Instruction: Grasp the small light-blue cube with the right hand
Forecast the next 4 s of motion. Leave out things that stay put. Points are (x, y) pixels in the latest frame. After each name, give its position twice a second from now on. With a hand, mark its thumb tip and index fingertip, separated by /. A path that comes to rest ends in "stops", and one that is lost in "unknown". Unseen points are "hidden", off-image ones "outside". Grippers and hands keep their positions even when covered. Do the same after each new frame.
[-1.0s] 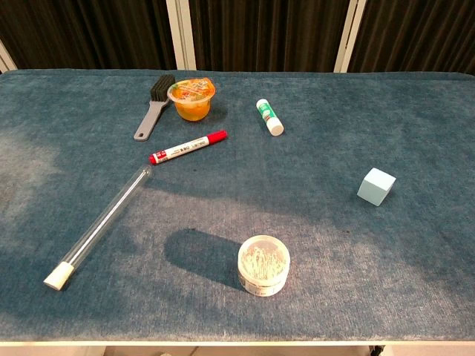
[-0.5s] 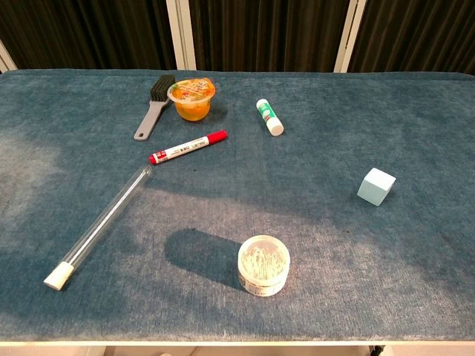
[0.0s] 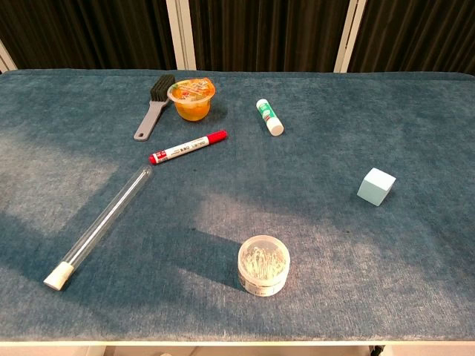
small light-blue cube: (376, 186) (376, 186) (376, 186) (375, 186) (369, 184) (347, 187) (333, 183) (323, 175) (324, 149)
right robot hand: outside (474, 202)/(455, 151) (427, 205)/(410, 159) (397, 198)/(384, 156) (375, 195)/(366, 158) (358, 198)/(352, 169) (342, 193)/(339, 167) (328, 187)/(327, 158) (326, 161)/(330, 133)

